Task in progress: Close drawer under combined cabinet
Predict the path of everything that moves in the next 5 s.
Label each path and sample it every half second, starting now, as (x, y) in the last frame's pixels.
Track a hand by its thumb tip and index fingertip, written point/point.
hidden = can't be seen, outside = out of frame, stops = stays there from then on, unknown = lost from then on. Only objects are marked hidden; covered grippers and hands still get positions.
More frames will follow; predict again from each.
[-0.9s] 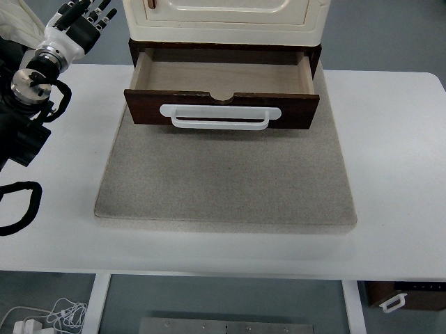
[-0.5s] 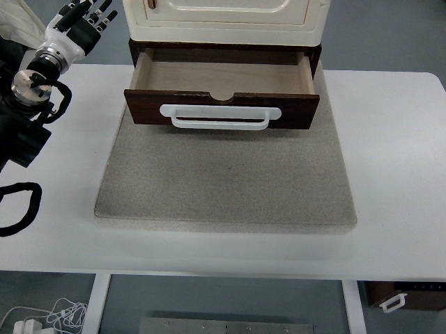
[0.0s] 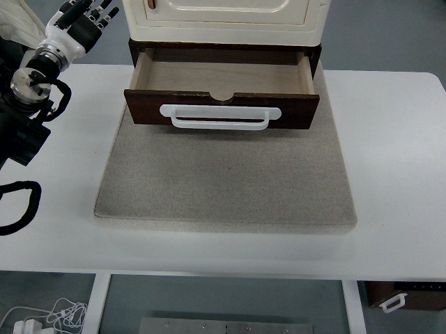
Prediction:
black and white robot hand: (90, 1)/(94, 0) outside outside outside outside (305, 99)/(366, 2) (280, 180)/(342, 107) (237, 217)/(293, 167) (205, 220)/(258, 185) (201, 201)/(251, 169) (206, 187)/(253, 153)

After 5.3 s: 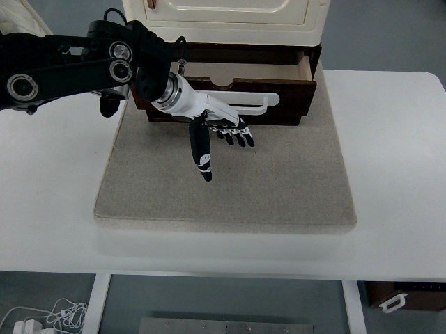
dark wooden drawer with white handle: (223, 82) (224, 74) (224, 72) (224, 70) stops
black and white robot hand: (208, 180)/(253, 145) (210, 161)/(249, 125) (208, 154)/(244, 117) (205, 146)/(239, 108) (205, 140)/(236, 101) (210, 142)/(243, 103) (261, 144)/(310, 95) outside outside outside outside

